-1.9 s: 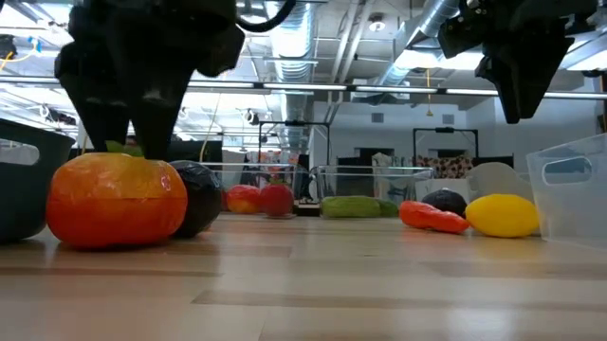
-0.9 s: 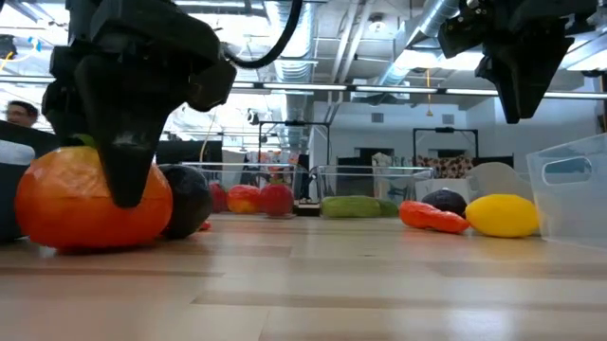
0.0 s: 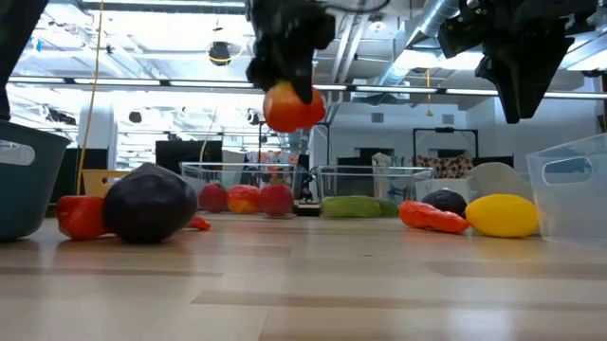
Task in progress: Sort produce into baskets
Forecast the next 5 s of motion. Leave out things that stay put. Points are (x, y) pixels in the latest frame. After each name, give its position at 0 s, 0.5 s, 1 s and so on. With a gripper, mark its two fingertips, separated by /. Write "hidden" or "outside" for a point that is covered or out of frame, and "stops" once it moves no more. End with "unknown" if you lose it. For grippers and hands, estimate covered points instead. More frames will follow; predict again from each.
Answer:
orange-red round fruit: (293, 107) (270, 129) (260, 139) (249, 165) (242, 181) stops
robot's left gripper: (290, 115)/(306, 102) (264, 137)/(278, 137) (253, 142)/(269, 141) (251, 142)/(271, 142) (250, 141)/(268, 143) (250, 140)/(267, 143) (251, 140)/(266, 143) (247, 101)/(261, 101) (233, 70)/(247, 60) (225, 94)/(238, 82) (234, 92)/(247, 78)
robot's right gripper: (524, 122)/(513, 125) (524, 122)/(513, 125) (515, 121)/(504, 125) (499, 119)/(490, 125) (481, 115)/(475, 123) (470, 119)/(467, 127) (454, 125)/(457, 134) (424, 129)/(426, 134) (424, 160)/(422, 158) (443, 198)/(435, 190) (447, 206)/(439, 194)

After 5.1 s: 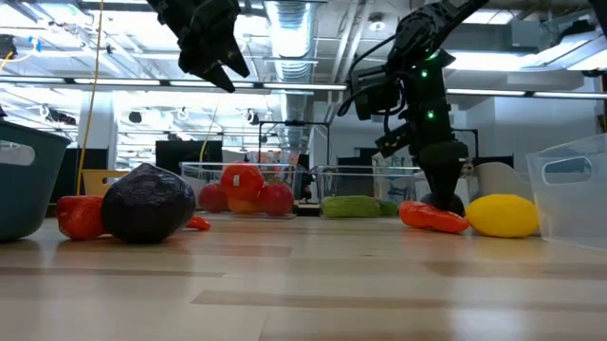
dark avocado: (442, 207) (436, 190) (447, 159) (527, 76) (575, 27) hidden hidden hidden hidden hidden hidden
robot's left gripper: (234, 91)/(247, 77) (234, 91)/(248, 76) (234, 91)/(248, 76) (235, 91)/(248, 75) (236, 91)/(248, 74) (236, 91)/(248, 75) (236, 91)/(248, 74) (236, 91)/(248, 74) (236, 86)/(247, 55) (231, 86)/(232, 45) (199, 155)/(168, 135)
robot's right gripper: (446, 206)/(439, 195) (448, 204)/(442, 195) (434, 159)/(430, 154) (457, 72)/(453, 88) outside outside outside outside outside outside outside

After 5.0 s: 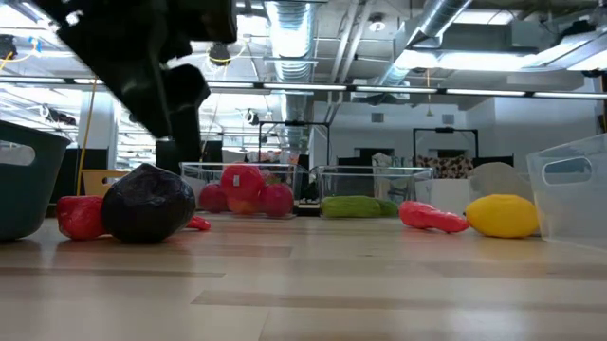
dark avocado: (148, 205) (148, 205) (148, 207) (223, 143) (298, 79) (341, 29) (362, 2) stops
robot's left gripper: (199, 155)/(168, 135) (184, 185)/(143, 183) (174, 205)/(132, 215) (170, 206)/(141, 213) (274, 132)/(272, 94) (370, 6)/outside (370, 3)/outside outside outside outside (374, 4)/outside

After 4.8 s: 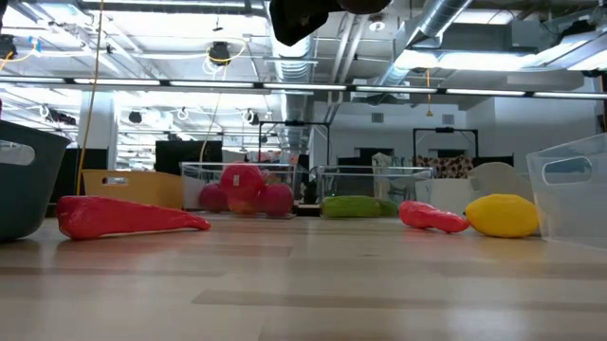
dark avocado: (362, 0) (358, 0) (468, 11) (579, 22) hidden hidden hidden hidden hidden hidden hidden
robot's left gripper: (374, 3)/outside (376, 7)/outside (377, 15)/outside (328, 80)/(330, 32) (326, 82)/(326, 35) (325, 82)/(326, 35) (325, 82)/(324, 37) (249, 126)/(248, 103) (184, 185)/(189, 188) (159, 229)/(161, 237) (165, 231)/(166, 234)
robot's right gripper: outside outside outside outside/(506, 37) outside outside outside outside outside outside outside

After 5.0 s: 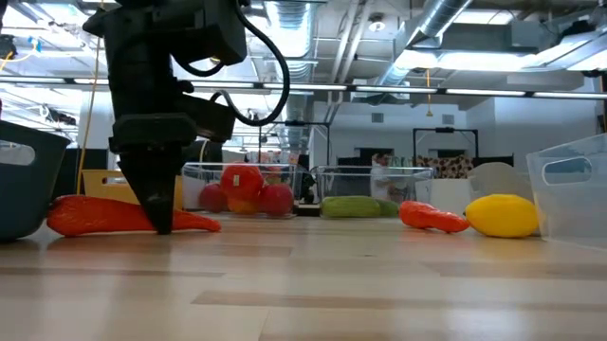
long red chili pepper: (124, 217) (149, 196) (152, 51) hidden hidden hidden hidden hidden hidden hidden hidden
robot's left gripper: (165, 231)/(166, 234) (185, 219)/(187, 218) (177, 51)/(174, 25) outside outside outside outside outside (55, 66)/(6, 3) (146, 95)/(123, 59) (158, 99)/(137, 67)
robot's right gripper: outside outside outside outside/(602, 68) outside/(602, 68) outside/(602, 68) outside/(602, 68) (564, 47)/(508, 84) (438, 94)/(441, 109) (407, 128)/(427, 127) (406, 168)/(428, 162)

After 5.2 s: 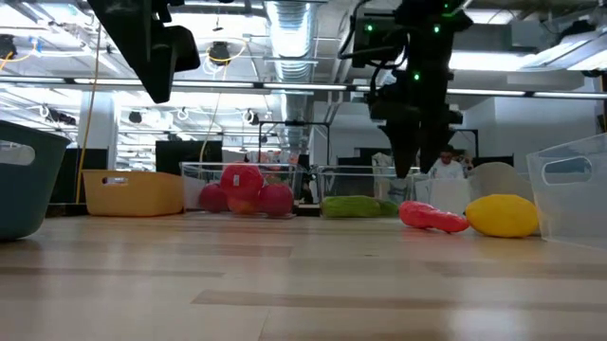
wrinkled red chili pepper: (432, 217) (432, 217) (433, 217) (435, 218) (436, 217) (391, 175) (323, 93) (306, 47) (305, 39) (304, 42) (303, 36)
robot's left gripper: (161, 99)/(141, 69) (161, 100)/(141, 69) (163, 100)/(143, 70) (166, 101)/(148, 73) (167, 101)/(148, 73) (176, 103)/(161, 78) (269, 85)/(282, 66) (310, 64)/(327, 42) (305, 66)/(323, 47) (291, 74)/(310, 61) (291, 59)/(312, 48)
robot's right gripper: (402, 176)/(425, 171) (402, 203)/(427, 197) (402, 216)/(424, 211) (403, 215)/(420, 211) (405, 214)/(419, 212) (375, 177)/(390, 181) (305, 79)/(317, 95) (292, 22)/(300, 43) (291, 11)/(298, 33) (291, 7)/(299, 27) (297, 1)/(308, 20)

